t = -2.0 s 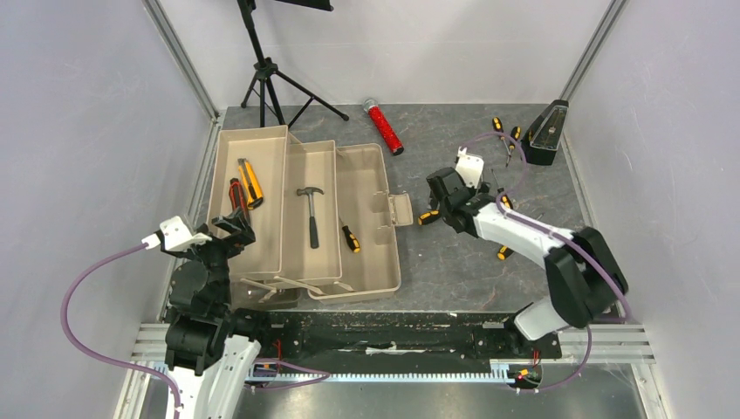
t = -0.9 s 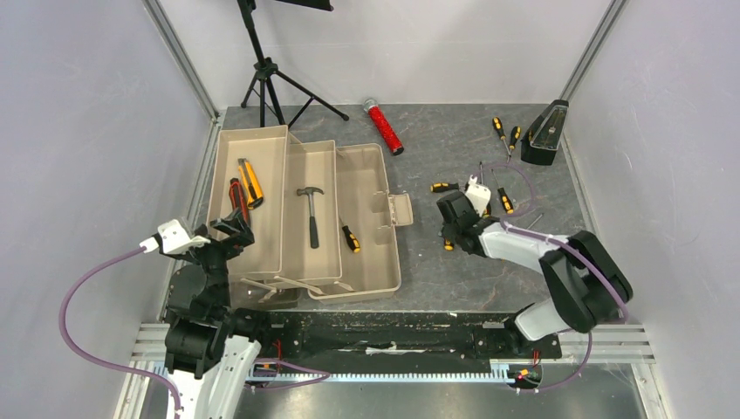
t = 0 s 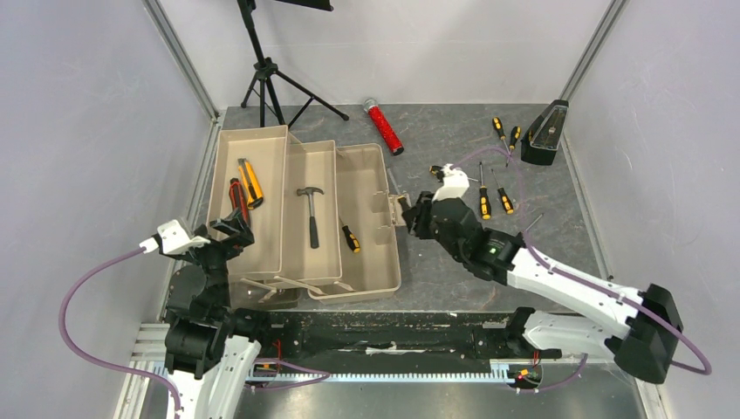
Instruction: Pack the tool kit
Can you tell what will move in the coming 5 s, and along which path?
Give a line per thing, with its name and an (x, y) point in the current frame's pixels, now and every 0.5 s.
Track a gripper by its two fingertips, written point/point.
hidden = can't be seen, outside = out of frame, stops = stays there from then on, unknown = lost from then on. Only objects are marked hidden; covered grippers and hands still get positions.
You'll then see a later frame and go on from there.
large black-and-yellow screwdriver: (401, 203) (358, 221) (370, 239) stops
large black-and-yellow screwdriver: (518, 237) (518, 237) (518, 237) (518, 237) (518, 237) (519, 237) (497, 217) (431, 189) (378, 222) (361, 245) (362, 251)
robot's right gripper: (405, 213)/(415, 212) (361, 228)/(371, 226) (368, 211)/(396, 207) (466, 195)/(499, 204) (505, 235)/(529, 253) (517, 242)/(519, 244) (502, 214)/(505, 216) (421, 196)/(425, 196) (365, 229)/(369, 228) (358, 227)/(378, 223) (425, 178)/(453, 180)

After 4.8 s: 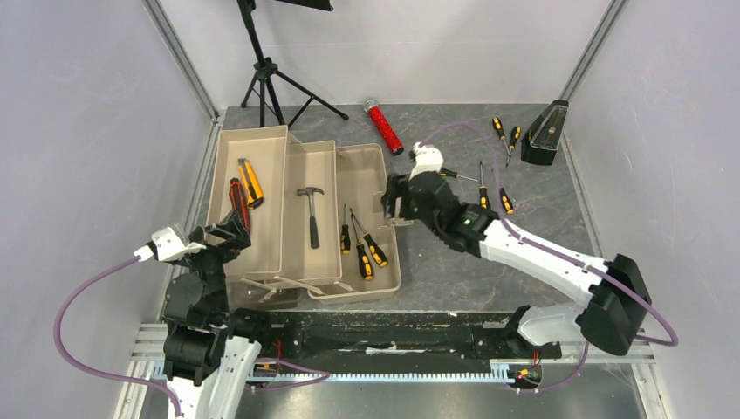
black-and-yellow screwdriver: (483, 193) (483, 193) (485, 192) (487, 187) (418, 185) (361, 231) (335, 263) stops
small black-and-yellow screwdriver: (503, 194) (503, 194) (503, 194) hidden (503, 194) (503, 194) (503, 194) (503, 194) (503, 194) (502, 195) (474, 184)
robot's right gripper: (385, 198)/(411, 195) (471, 186)/(496, 189) (483, 202)/(495, 204) (486, 202)/(494, 204) (420, 190)/(428, 190) (363, 235)/(371, 234) (359, 216)/(383, 209) (456, 165)/(490, 169) (499, 188)/(524, 197) (500, 196)/(505, 198) (476, 180)/(481, 181)

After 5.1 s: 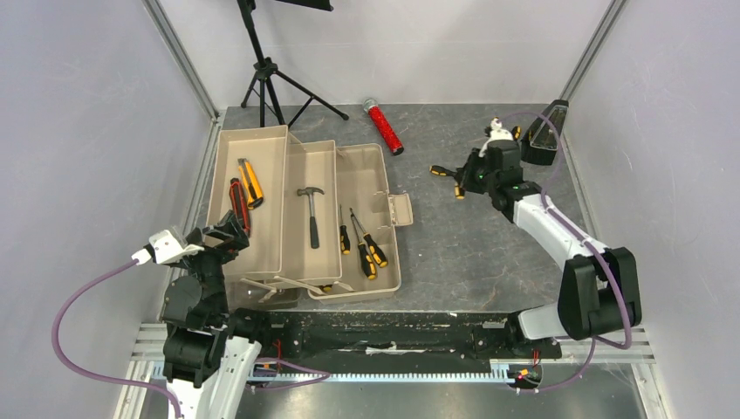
small black-and-yellow screwdriver: (464, 179) (381, 201) (361, 223) (356, 228) stops
black-and-yellow screwdriver: (451, 174) (451, 174) (451, 174) (451, 174) (451, 174) (451, 174) (458, 197) (456, 216) (418, 196) (372, 207) (364, 216)
robot's right gripper: (458, 177)/(463, 178) (381, 197)/(385, 197) (355, 207)/(372, 206) (414, 157)/(439, 157) (435, 155)/(459, 156) (429, 171)/(451, 166) (438, 185)/(448, 183) (446, 197)/(453, 197) (412, 170)/(418, 168) (359, 181)/(365, 180) (352, 181)/(373, 178)

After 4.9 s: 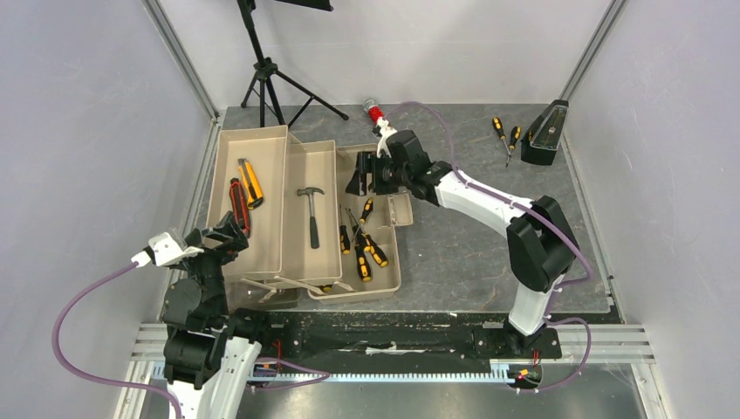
slim black-and-yellow screwdriver: (501, 133) hidden hidden (501, 133) (501, 133) (490, 149) (451, 157) (406, 174) (359, 218) (350, 226) (349, 227)
robot's right gripper: (349, 189)/(370, 187) (429, 144)/(455, 141) (489, 145)/(505, 146) (498, 138)/(510, 139) (501, 142)/(504, 143) (494, 162)/(494, 162) (471, 175)/(471, 176) (410, 185)/(410, 185) (360, 216)/(366, 216) (375, 186)/(398, 184) (468, 147)/(493, 152)

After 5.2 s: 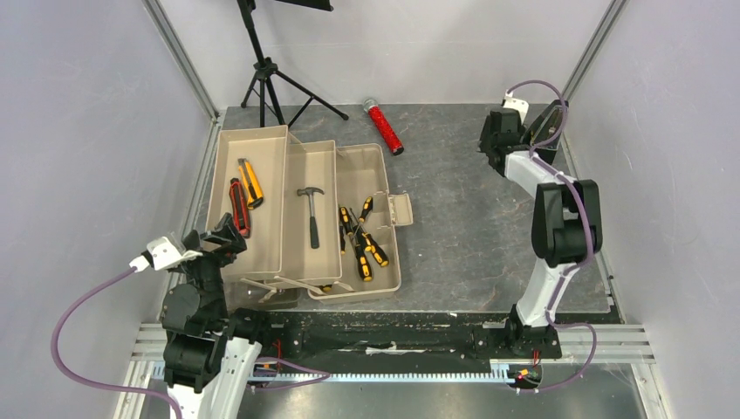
beige cantilever toolbox: (308, 216) (308, 216) (308, 216) (308, 216) (308, 216) (308, 216) (308, 216) (308, 216) (308, 216) (320, 216) (358, 212)
small claw hammer: (311, 214) (311, 214) (311, 214) (311, 214) (311, 214) (311, 214) (311, 214) (311, 214) (311, 214) (323, 214) (363, 209)
red utility knife: (239, 205) (239, 205) (239, 205) (239, 205) (239, 205) (239, 205) (239, 205) (239, 205) (239, 205) (251, 207) (291, 202)
yellow utility knife: (251, 183) (251, 183) (251, 183) (251, 183) (251, 183) (251, 183) (251, 183) (251, 183) (251, 183) (262, 183) (300, 179)
small black-and-yellow screwdriver: (341, 231) (341, 231) (341, 231) (341, 231) (341, 231) (341, 231) (341, 231) (341, 231) (341, 231) (354, 232) (383, 230)
large black-and-yellow screwdriver: (371, 242) (371, 242) (371, 242) (371, 242) (371, 242) (371, 242) (371, 242) (371, 242) (371, 242) (382, 242) (419, 238)
large black-and-yellow screwdriver: (361, 252) (361, 252) (361, 252) (361, 252) (361, 252) (361, 252) (361, 252) (361, 252) (361, 252) (372, 253) (410, 249)
black-and-yellow screwdriver: (331, 265) (331, 265) (331, 265) (331, 265) (331, 265) (331, 265) (331, 265) (331, 265) (331, 265) (343, 265) (382, 260)
small black-and-yellow screwdriver: (358, 233) (358, 233) (358, 233) (358, 233) (358, 233) (358, 233) (358, 233) (358, 233) (358, 233) (371, 233) (409, 230)
black-and-yellow screwdriver: (363, 215) (363, 215) (363, 215) (363, 215) (363, 215) (360, 214) (356, 213) (355, 213) (355, 213) (367, 213) (406, 209)
slim black-and-yellow screwdriver: (349, 227) (349, 227) (349, 227) (349, 227) (349, 227) (349, 227) (349, 227) (349, 227) (349, 227) (360, 227) (400, 223)
slim black-and-yellow screwdriver: hidden (512, 142) (510, 144) (489, 159) (442, 151) (404, 182) (368, 220) (356, 233) (356, 233) (368, 233) (406, 229)
robot's left gripper: (195, 229)/(226, 213) (196, 228)/(227, 212) (196, 228)/(227, 212) (196, 228)/(227, 212) (195, 229)/(226, 213) (195, 229)/(226, 213) (195, 229)/(226, 213) (195, 229)/(226, 213) (195, 229)/(226, 213) (175, 229)/(207, 213) (187, 219)/(220, 205)
robot's right gripper: (489, 143)/(508, 148) (509, 151)/(518, 154) (508, 151)/(511, 152) (489, 170)/(489, 170) (445, 163)/(445, 163) (384, 197)/(384, 197) (363, 210)/(378, 208) (375, 190)/(392, 182) (381, 180)/(394, 174) (397, 181)/(407, 176) (445, 173)/(456, 169)

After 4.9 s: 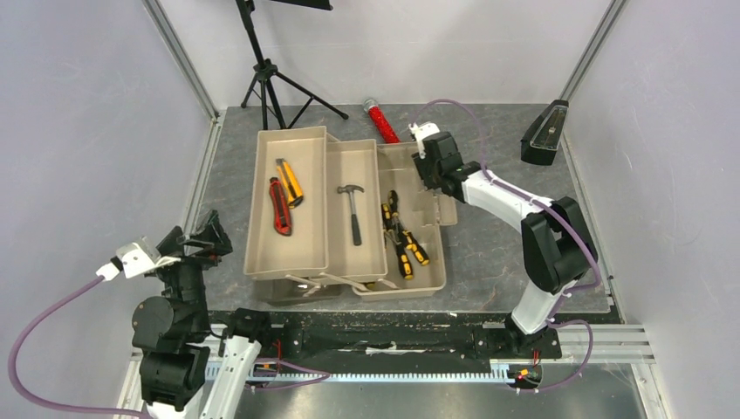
beige cantilever toolbox: (348, 215) (389, 202) (390, 203) (390, 203) (390, 202) (390, 200) (373, 202) (374, 199) (383, 194) (397, 207) (398, 208)
small claw hammer: (353, 212) (393, 200) (393, 200) (393, 200) (393, 200) (396, 199) (389, 203) (388, 208) hidden hidden hidden
red utility knife: (280, 206) (324, 189) (325, 190) (325, 190) (325, 190) (334, 187) (337, 181) (347, 179) (369, 178) (387, 210) (393, 215)
yellow utility knife: (289, 183) (334, 166) (333, 168) (333, 168) (333, 168) (342, 164) (351, 159) (366, 159) (388, 162) (398, 185) (401, 187)
large black-and-yellow screwdriver: (410, 241) (446, 232) (446, 231) (446, 231) (446, 231) (444, 232) (425, 243) (413, 249) (412, 251) hidden hidden
large black-and-yellow screwdriver: (401, 251) (437, 242) (437, 242) (437, 242) (437, 242) (435, 241) (414, 248) (400, 254) hidden hidden hidden
black-and-yellow screwdriver: (372, 263) (411, 250) (410, 250) (410, 250) (410, 250) (410, 251) (386, 256) (373, 253) hidden hidden hidden
small black-and-yellow screwdriver: (400, 231) (437, 225) (437, 225) (437, 225) (437, 225) (436, 225) (419, 234) (409, 239) hidden hidden hidden
black-and-yellow screwdriver: (394, 211) (441, 204) (442, 204) (442, 204) (442, 204) (436, 203) (423, 209) (418, 218) (422, 221) hidden hidden
slim black-and-yellow screwdriver: (390, 225) (430, 219) (430, 219) (430, 219) (430, 219) (430, 219) hidden hidden hidden hidden hidden
slim black-and-yellow screwdriver: (397, 230) (433, 225) (434, 225) (434, 225) (434, 225) (433, 225) (417, 233) (406, 239) hidden hidden hidden
robot's left gripper: (179, 225)/(211, 209) (224, 209)/(255, 198) (266, 214)/(286, 199) (281, 228)/(297, 216) (291, 238)/(303, 233) (294, 231)/(294, 231) (279, 202)/(279, 202) (289, 173)/(289, 173) (346, 166)/(346, 166) (397, 189)/(399, 191) (427, 199)/(428, 201)
robot's right gripper: (429, 177)/(440, 172) (466, 171)/(478, 168) (464, 167)/(478, 163) (459, 167)/(474, 163) (457, 167)/(472, 163) (455, 166)/(471, 161) (455, 154)/(479, 152) (450, 177)/(474, 182) (447, 194)/(468, 202) (450, 192)/(471, 201) (445, 191)/(465, 197)

